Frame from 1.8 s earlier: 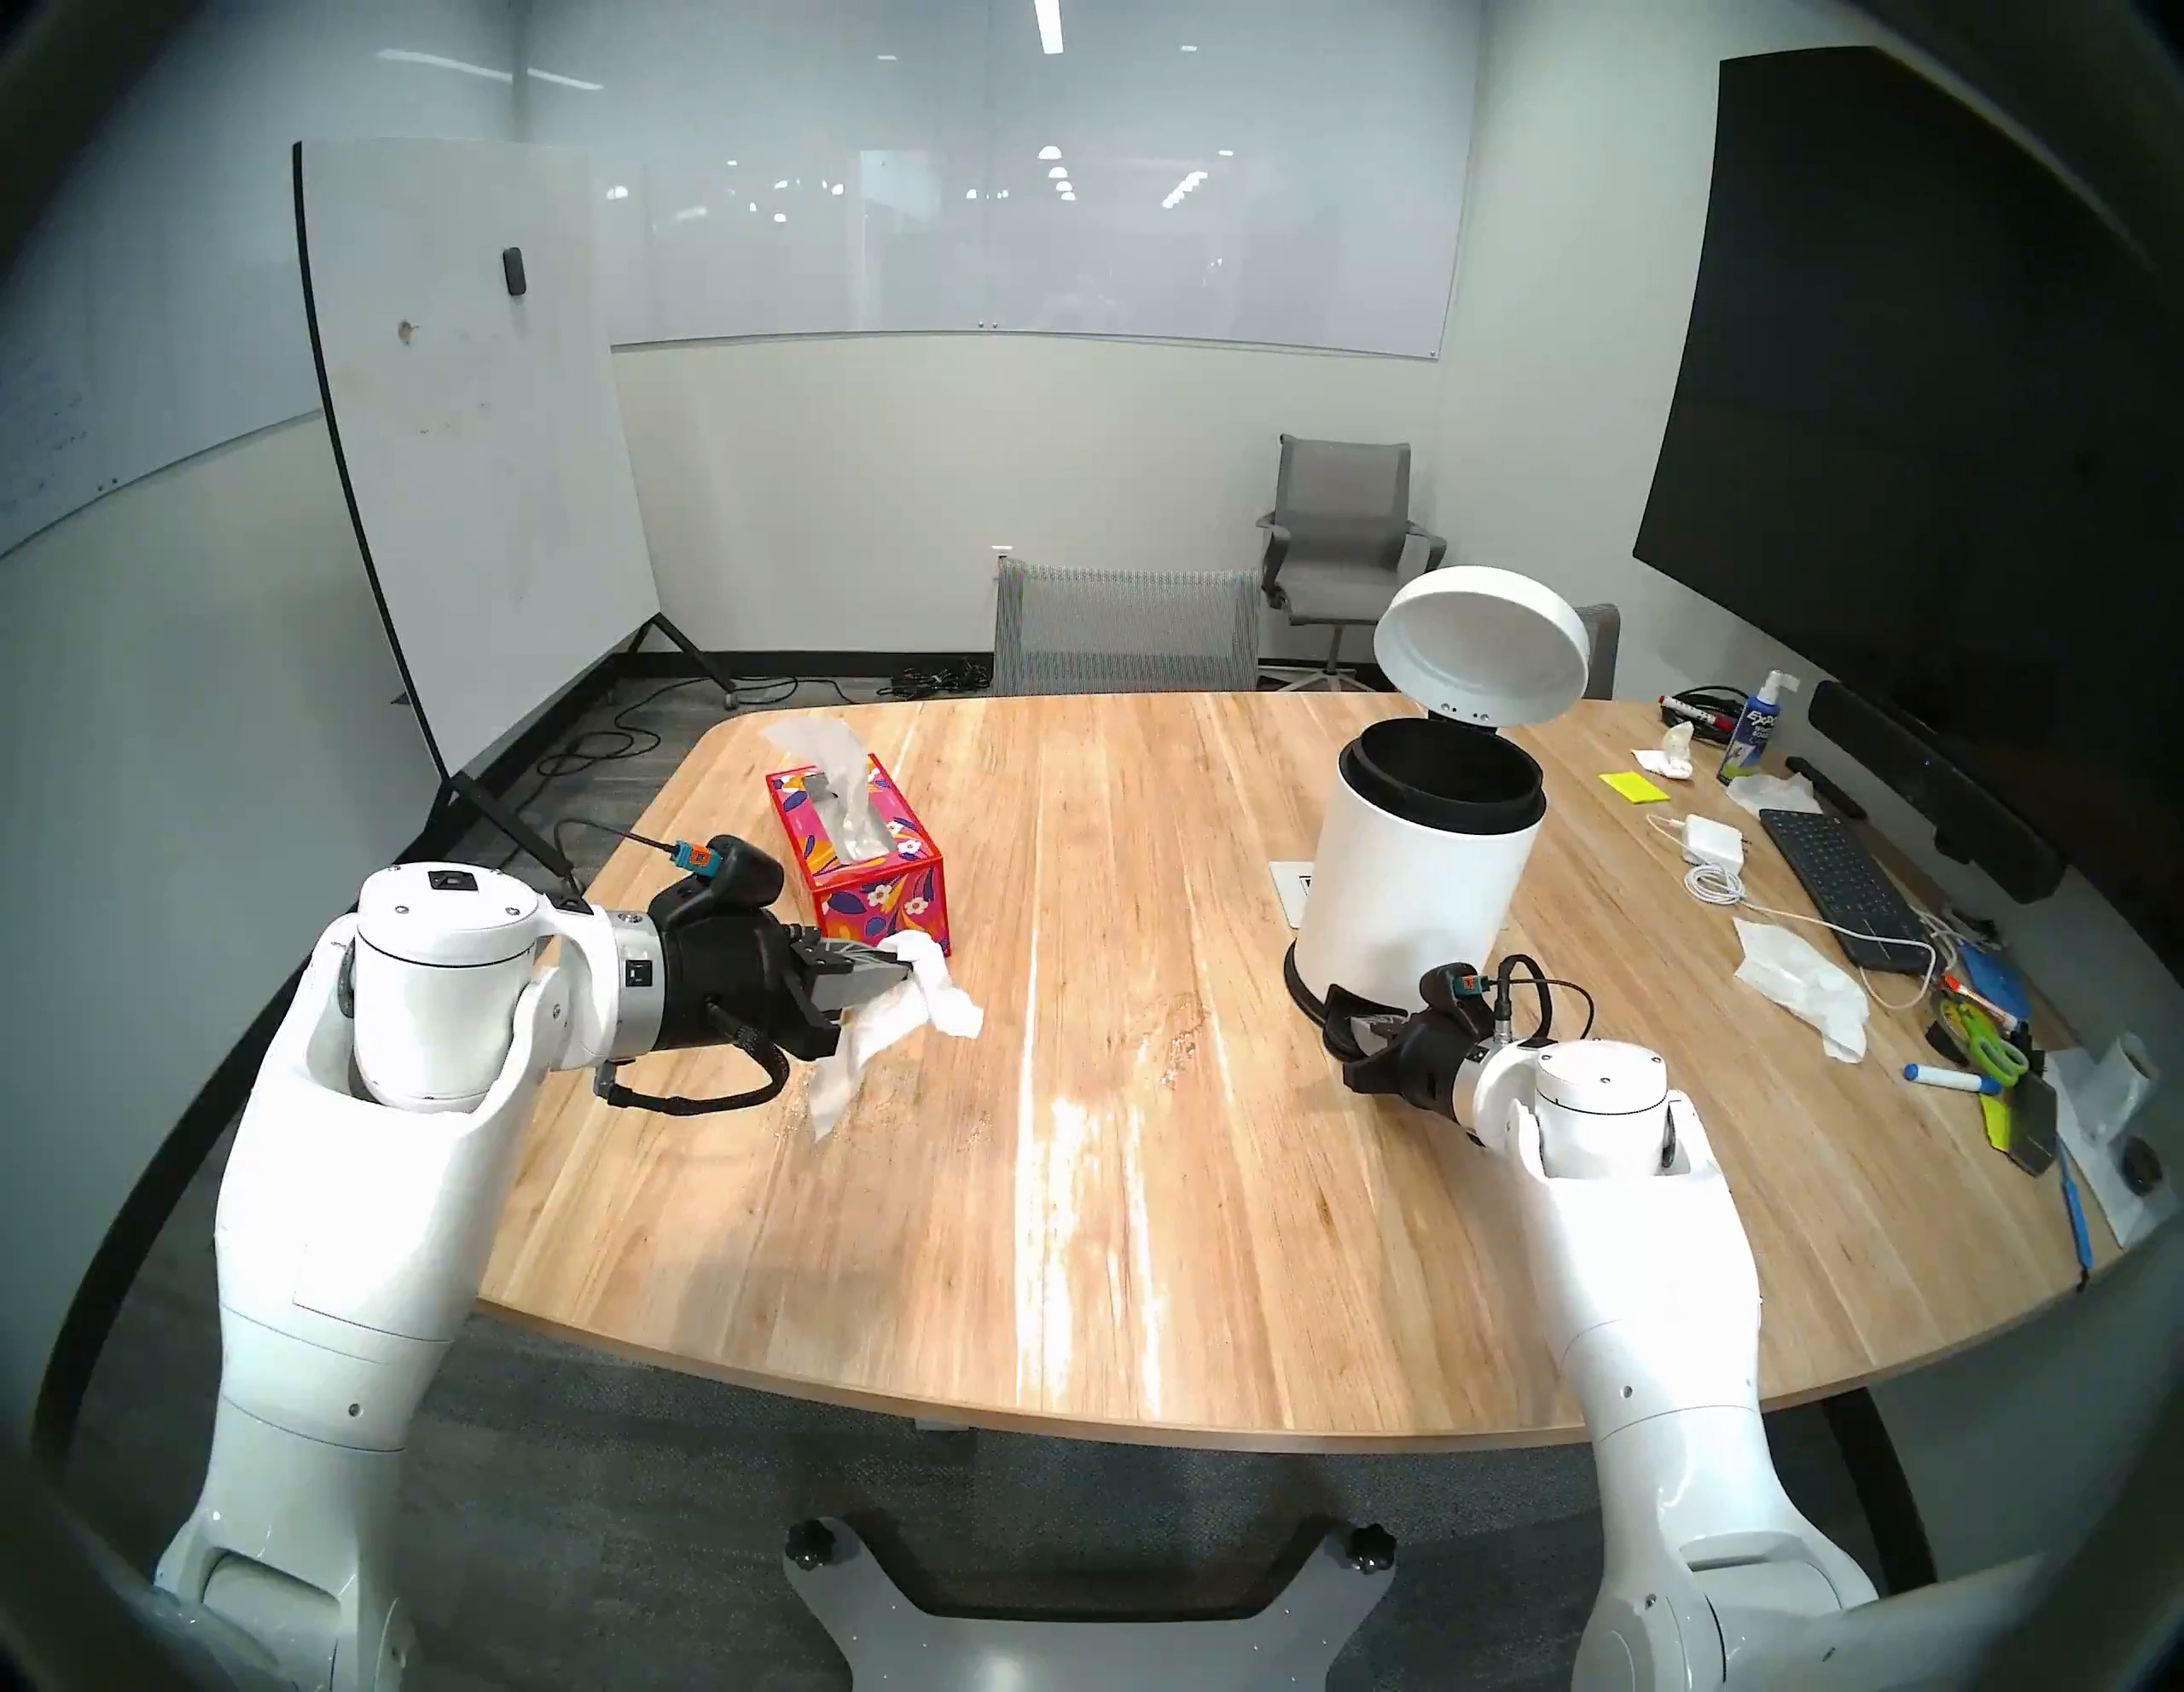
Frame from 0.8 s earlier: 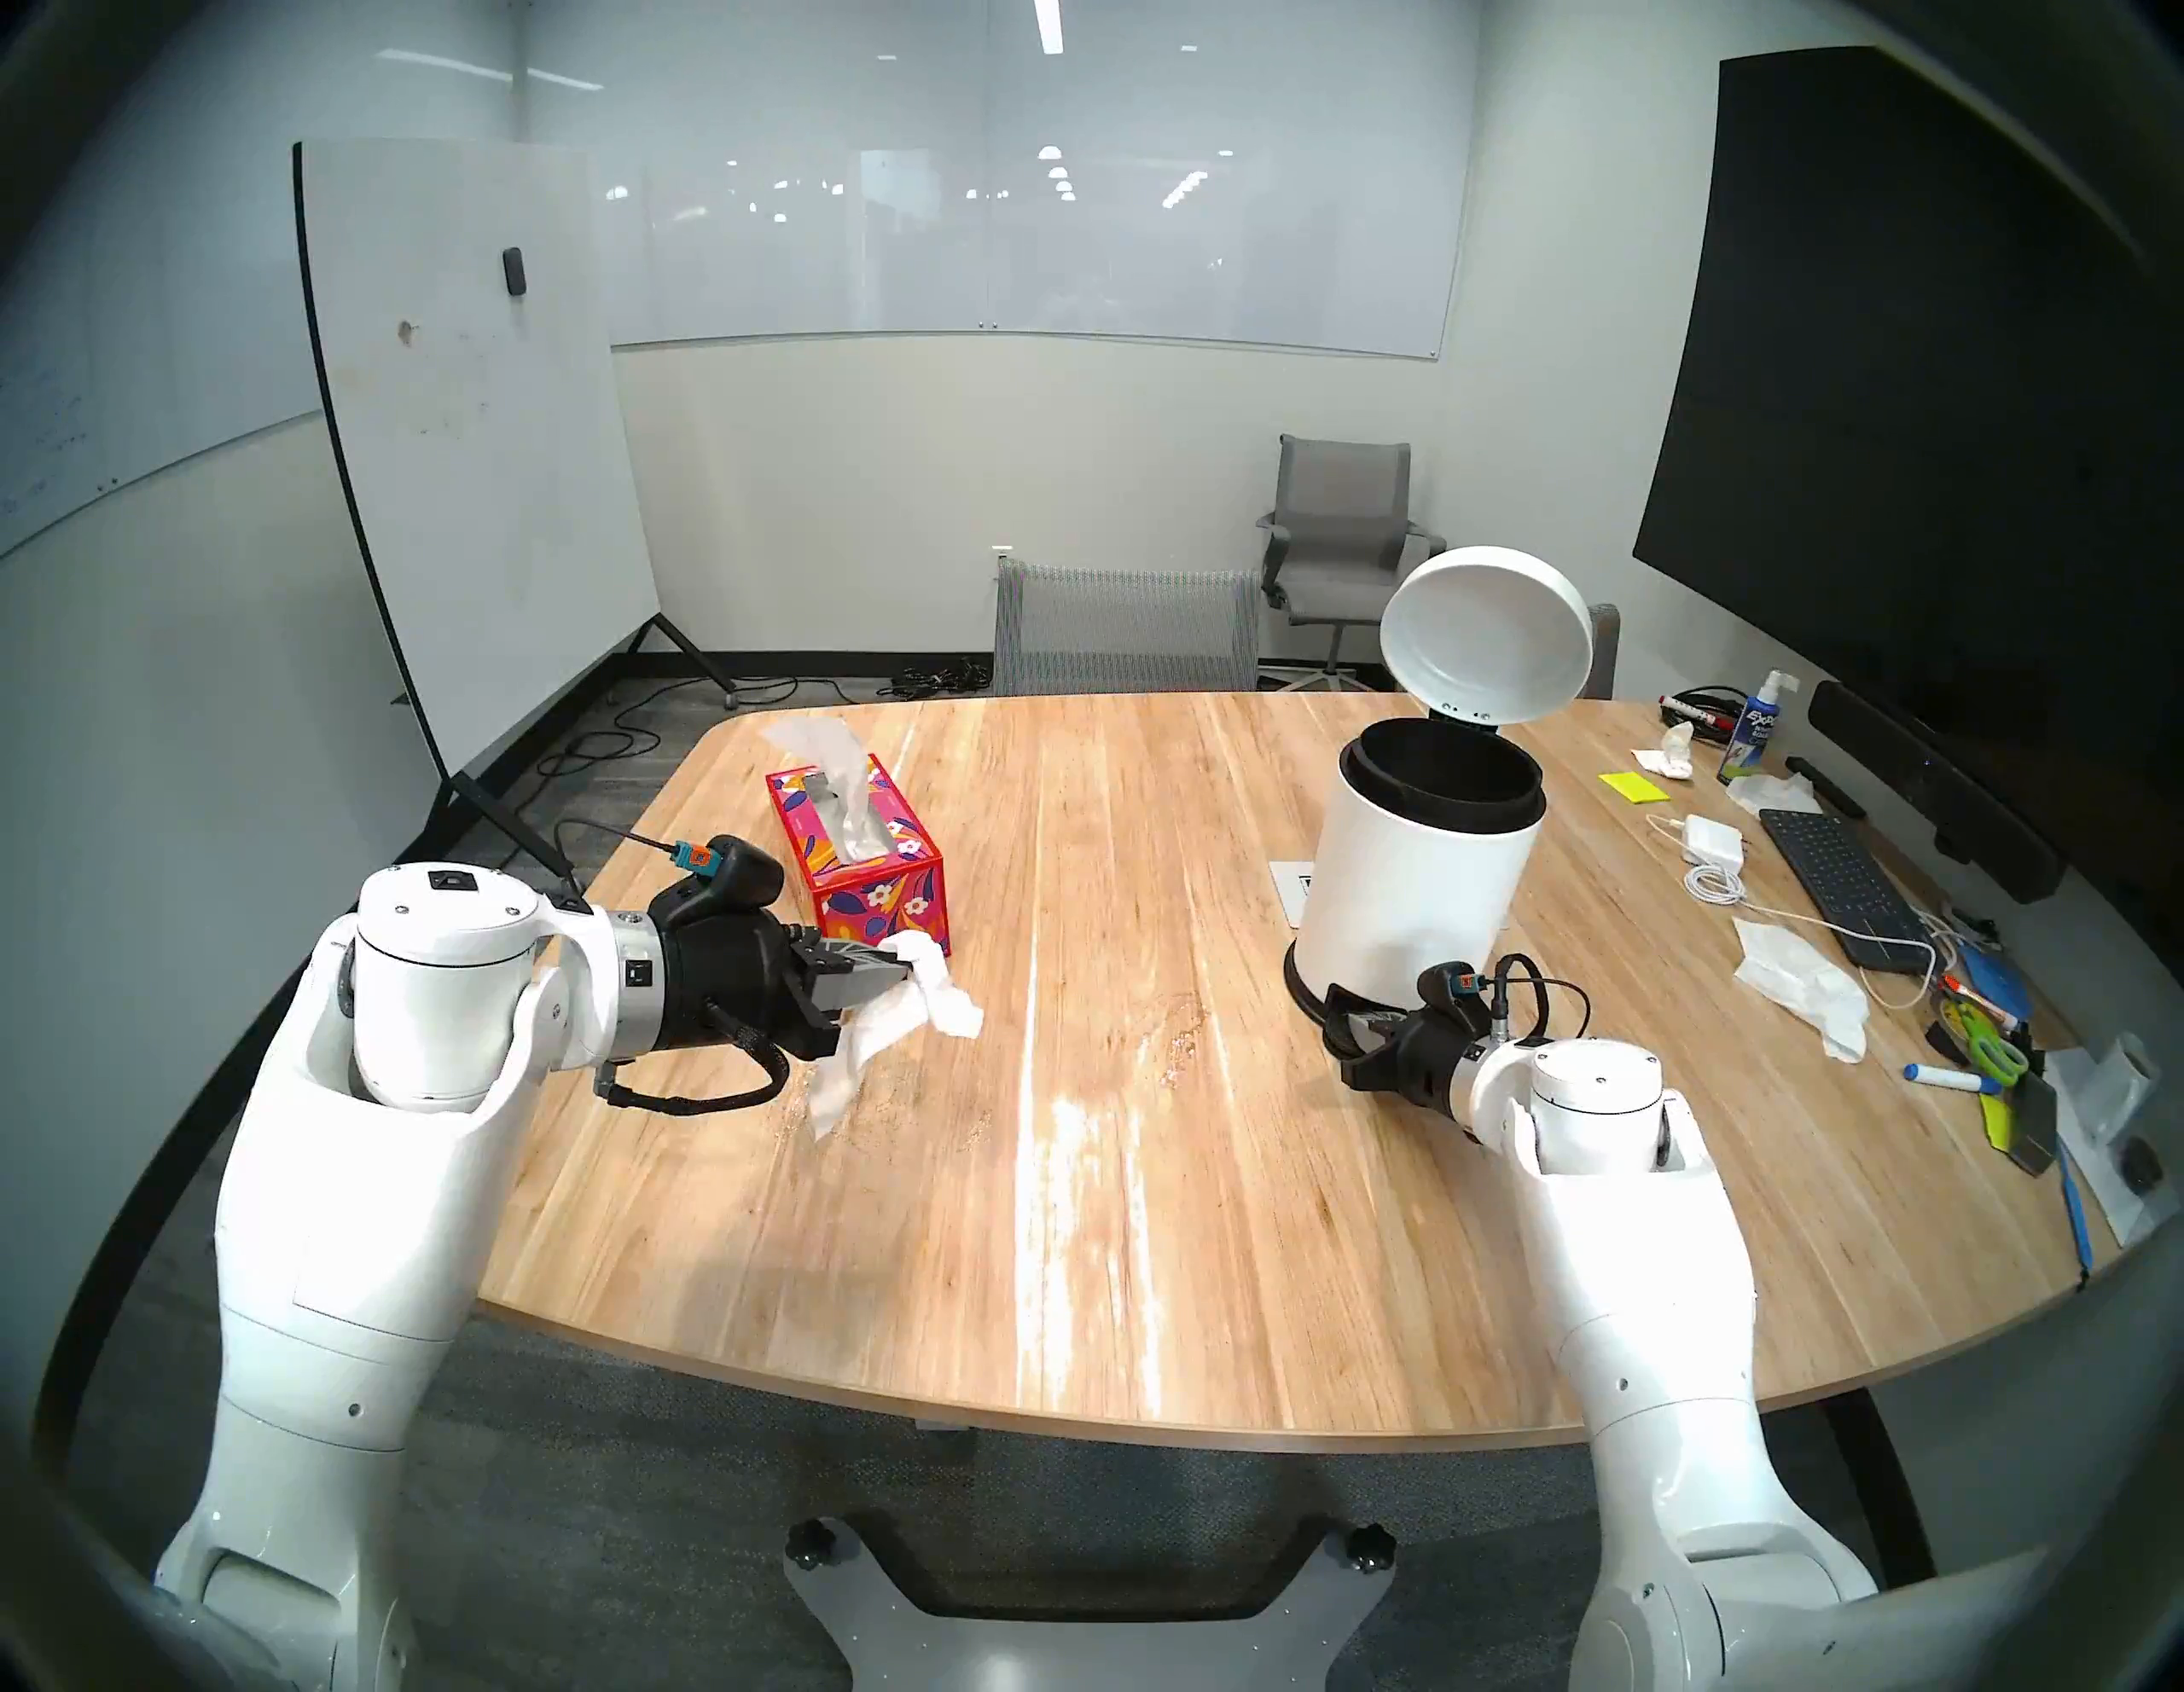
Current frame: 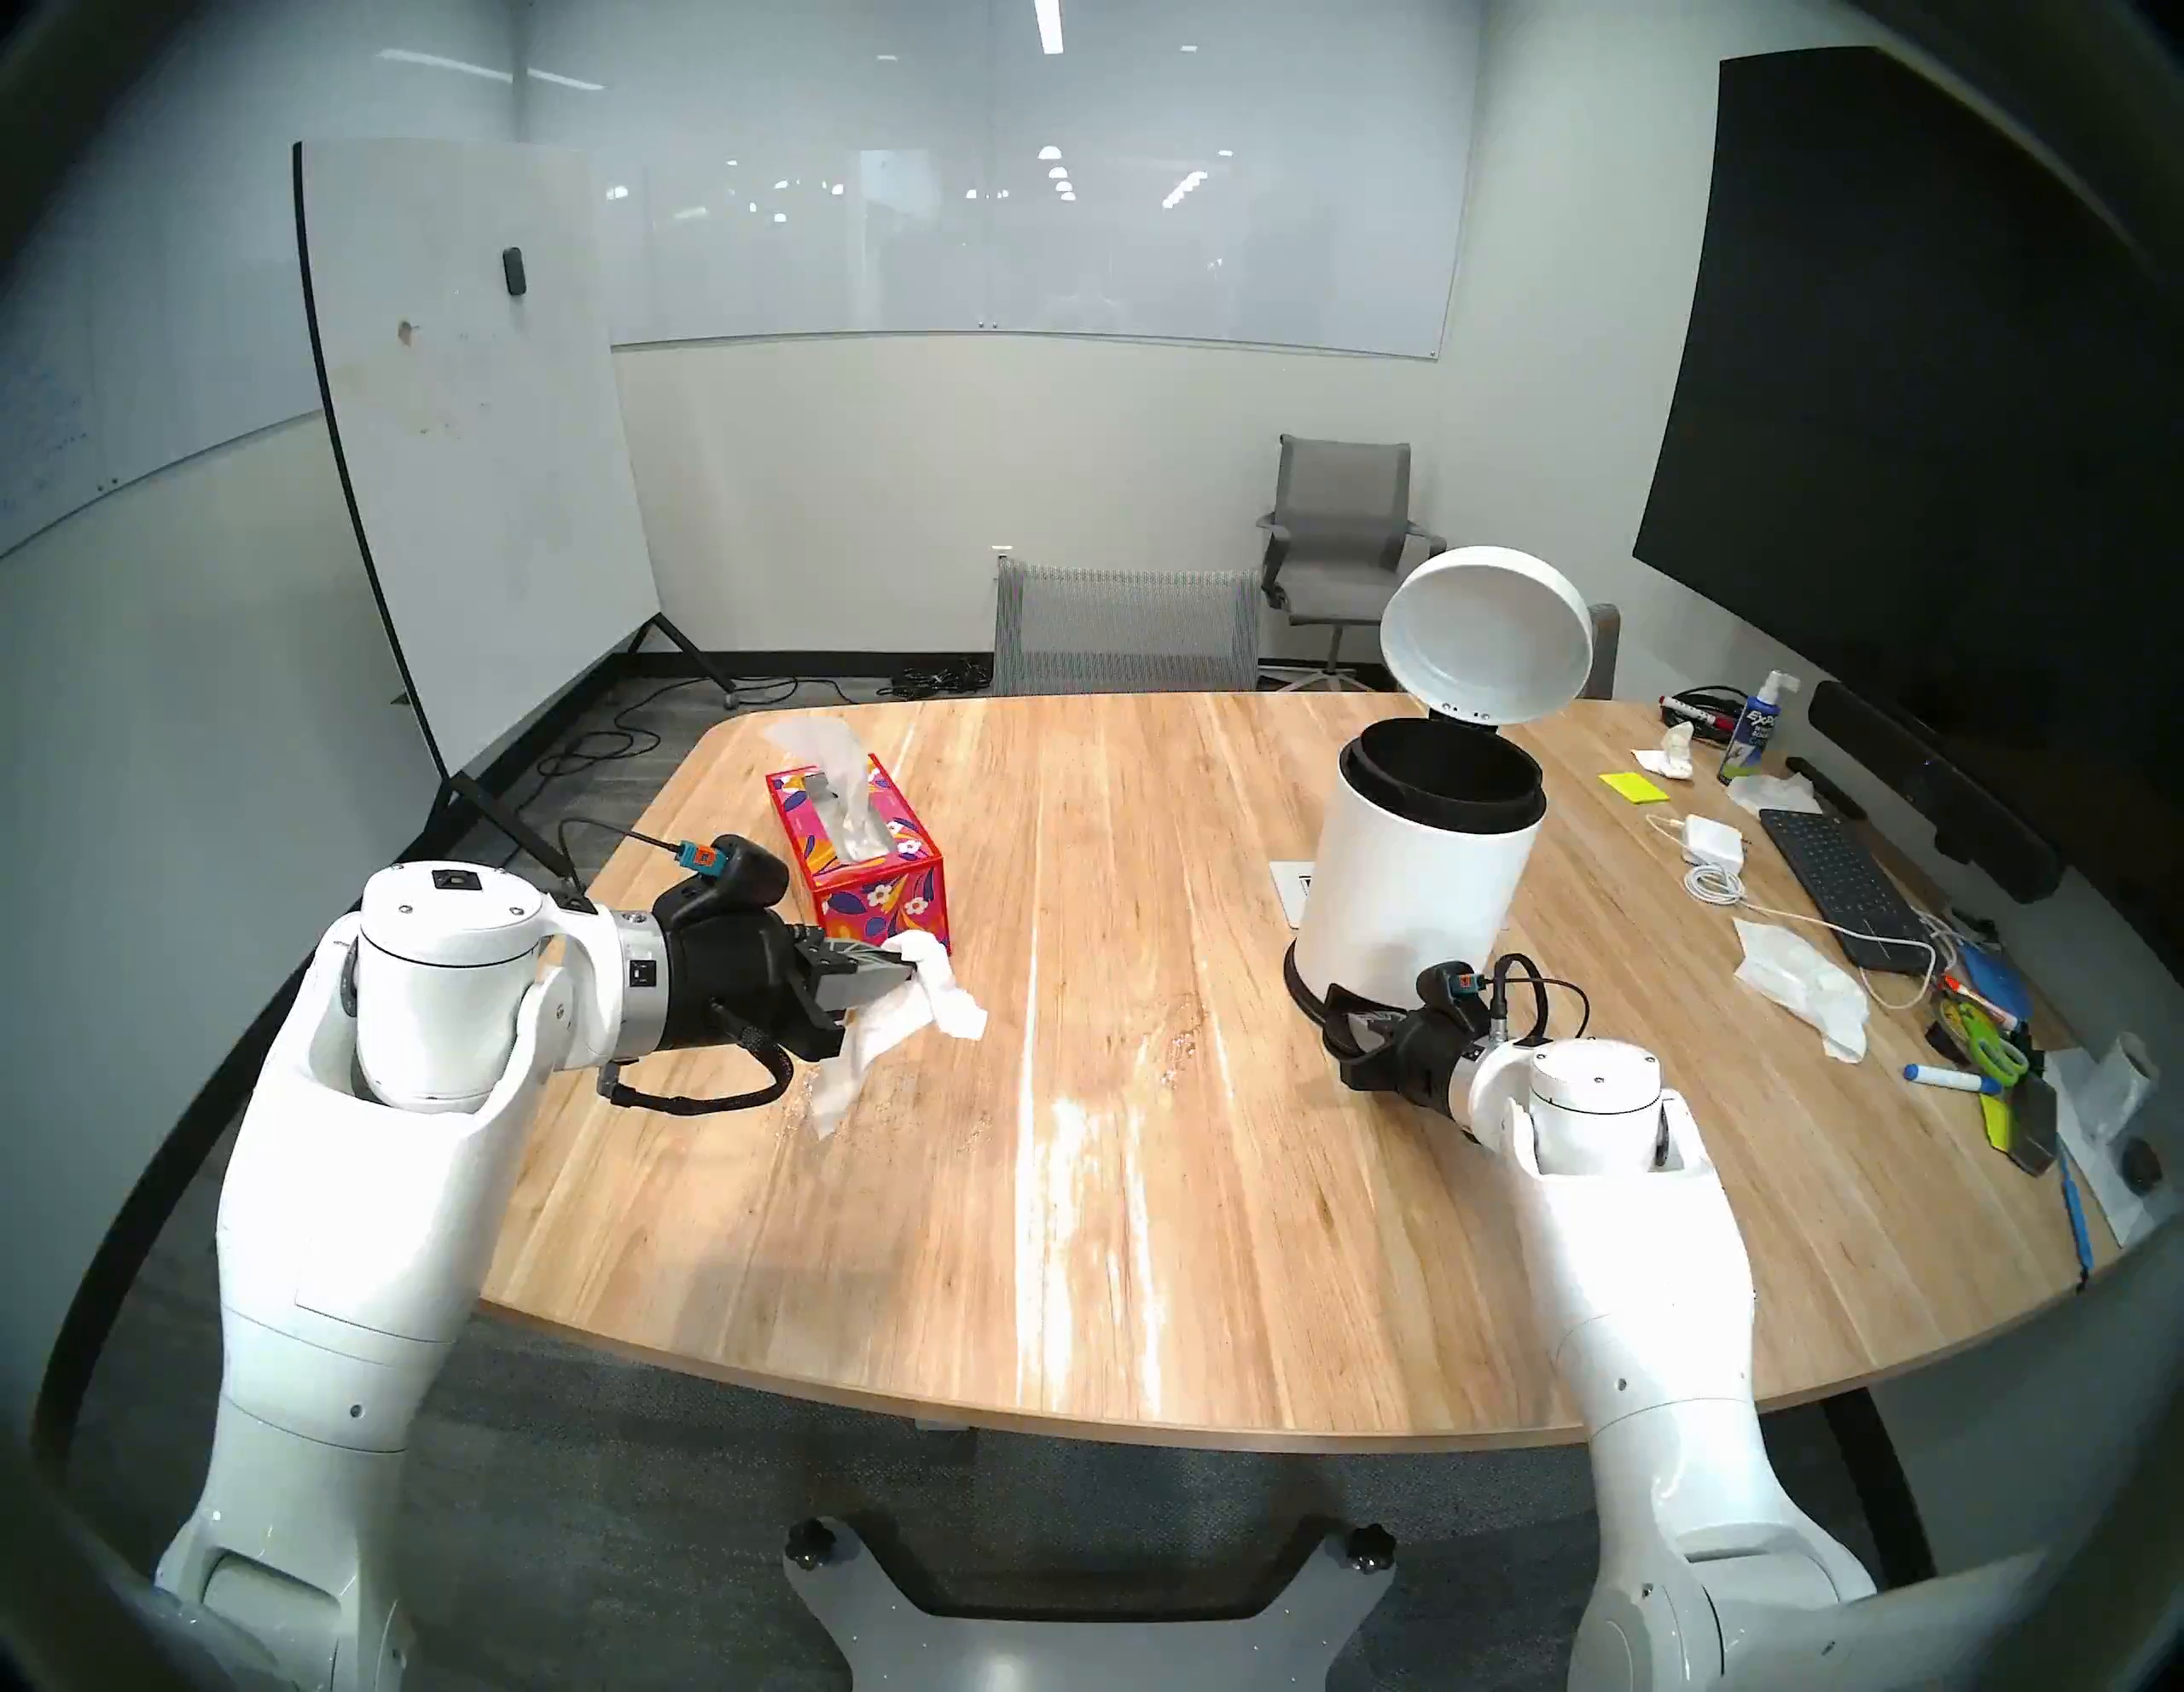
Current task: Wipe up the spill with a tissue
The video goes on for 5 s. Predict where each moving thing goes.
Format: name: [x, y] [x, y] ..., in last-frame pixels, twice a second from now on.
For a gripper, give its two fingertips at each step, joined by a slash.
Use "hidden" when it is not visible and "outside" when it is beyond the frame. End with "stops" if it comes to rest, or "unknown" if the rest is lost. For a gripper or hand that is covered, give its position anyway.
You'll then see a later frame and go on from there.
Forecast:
white tissue: [894, 1017] [954, 999] [1048, 971] [1143, 938] [1194, 901] [1273, 849] [1331, 803] [1375, 778] [1405, 778] [1435, 789] [1449, 791]
robot's left gripper: [910, 962]/[913, 964] [965, 951]/[967, 953] [1060, 917]/[1063, 918] [1152, 893]/[1155, 895] [1203, 854]/[1206, 856] [1277, 799]/[1280, 801] [1345, 764]/[1348, 766] [1398, 720]/[1401, 722] [1421, 721]/[1424, 722] [1460, 722]/[1463, 723] [1470, 741]/[1473, 742]

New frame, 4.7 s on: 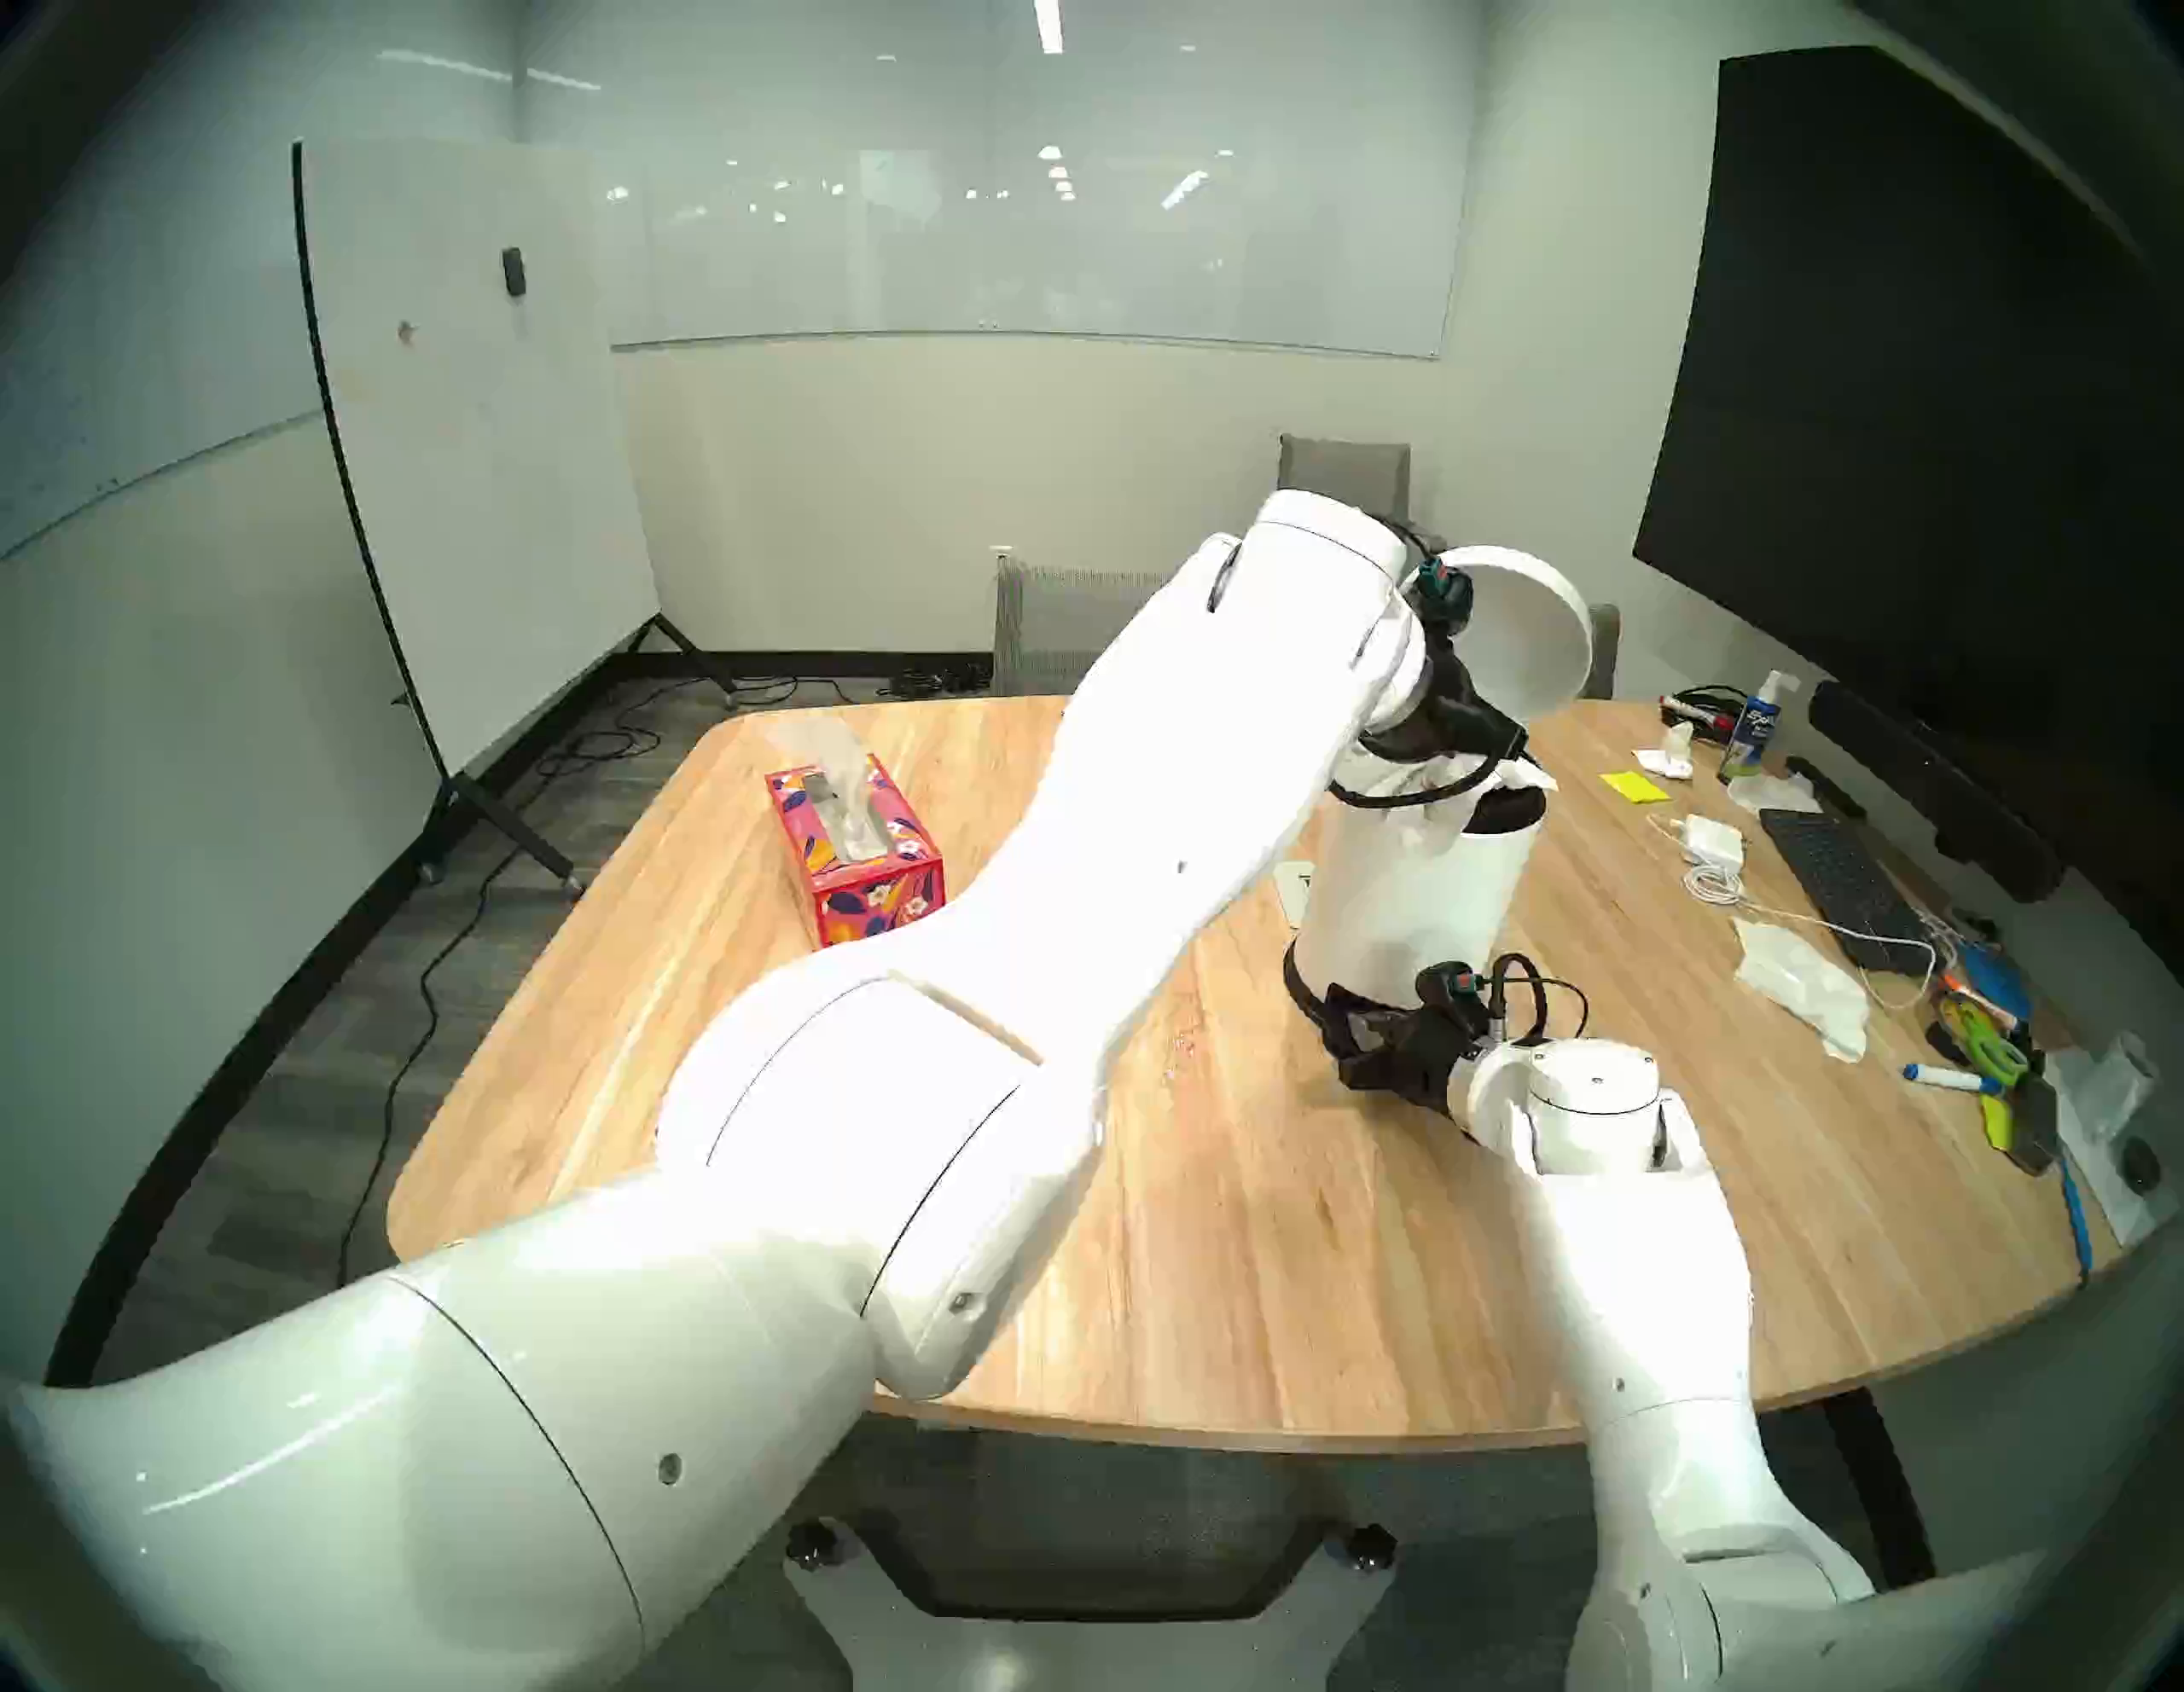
white tissue: [1447, 795] [1450, 788] [1467, 727] [1487, 730] [1469, 763] [1464, 785] stops
robot's left gripper: [1468, 735]/[1472, 736] [1465, 726]/[1468, 728] [1485, 665]/[1488, 666] [1517, 656]/[1521, 657] [1465, 688]/[1484, 693] [1437, 640]/[1526, 658] [1525, 651]/[1550, 657] [1456, 702]/[1459, 703] [1397, 702]/[1401, 702] [1302, 716]/[1304, 717] [1208, 769]/[1210, 770]

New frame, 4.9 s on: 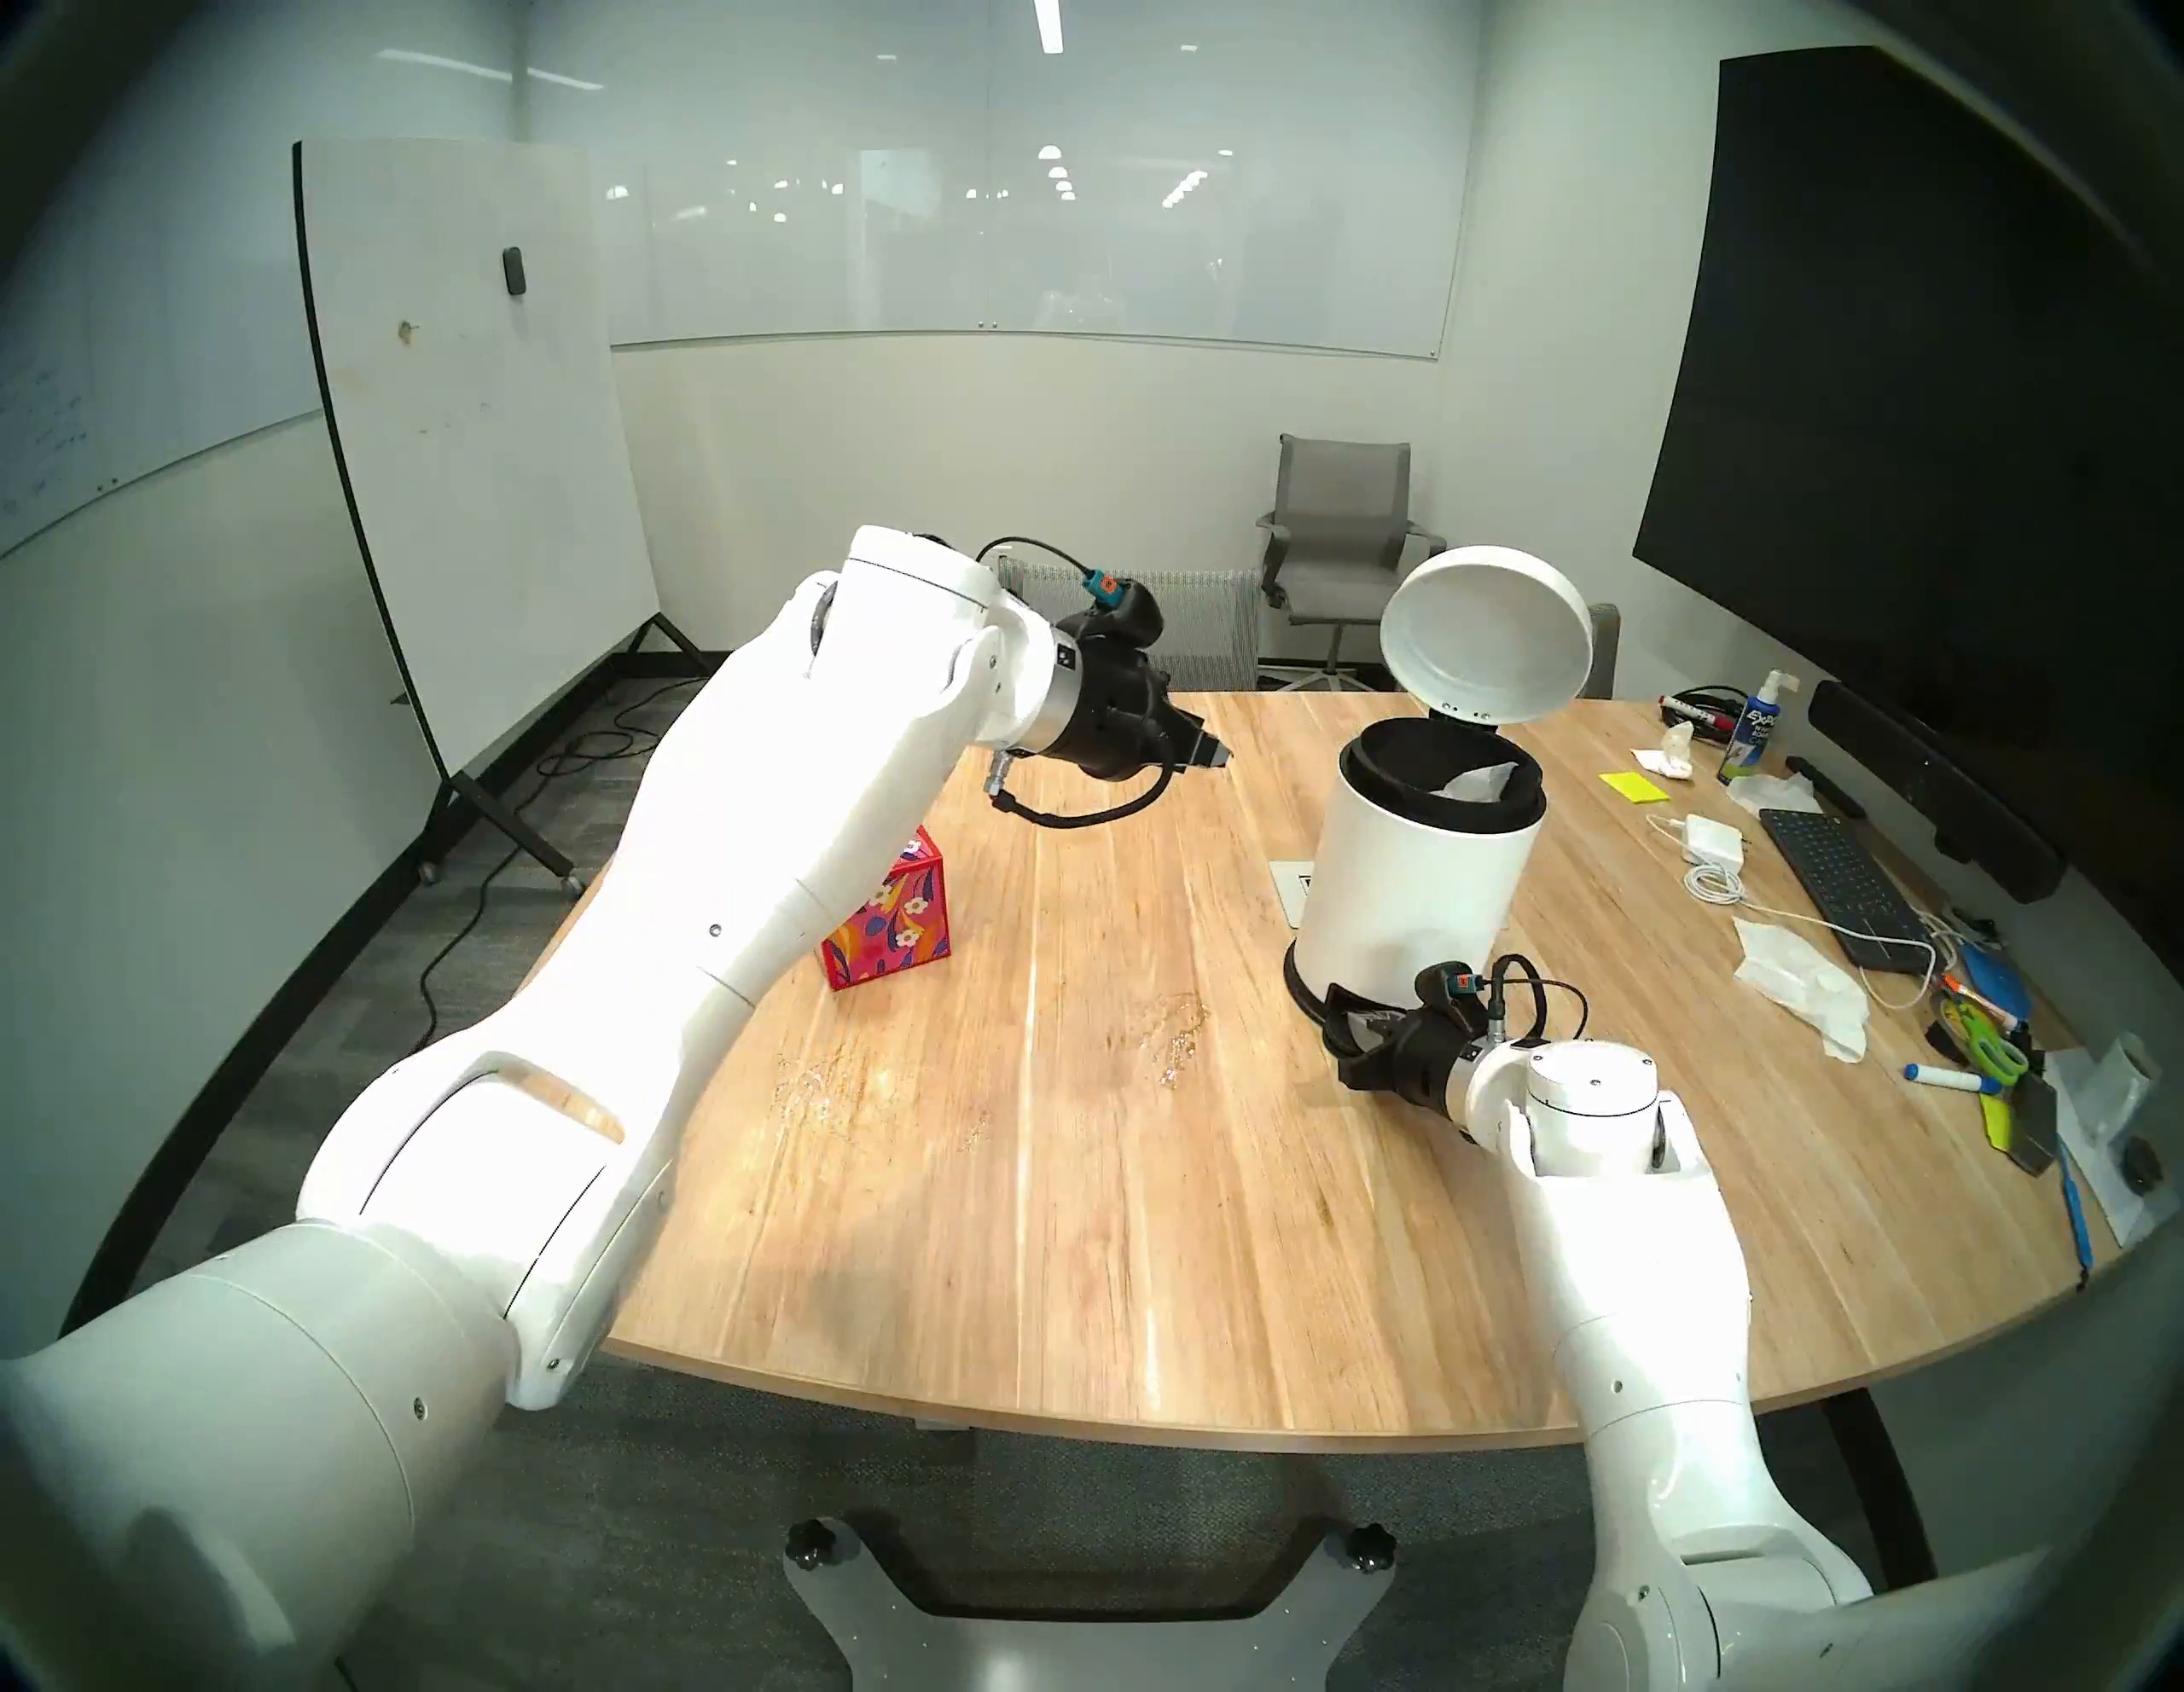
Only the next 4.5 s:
white trash can lid: [1488, 638] [1488, 638] [1482, 650] [1474, 665] [1470, 679] [1466, 694] [1459, 713] [1452, 736] [1448, 756] [1447, 764]
robot's left gripper: [1224, 754]/[1226, 755] [1139, 828]/[1141, 829] [1063, 896]/[1065, 897] [1007, 965]/[1009, 967] [977, 1017]/[979, 1020] [948, 1044]/[950, 1046] [944, 1032]/[947, 1037] [885, 957]/[952, 1020] [869, 986]/[938, 1050] [869, 997]/[937, 1063]
robot's right gripper: [1349, 1019]/[1346, 1019] [1349, 1018]/[1346, 1019] [1353, 1023]/[1350, 1023] [1376, 1004]/[1373, 1005] [1397, 960]/[1395, 961] [1434, 967]/[1431, 968] [1481, 999]/[1478, 1001] [1560, 1012]/[1465, 1050] stops

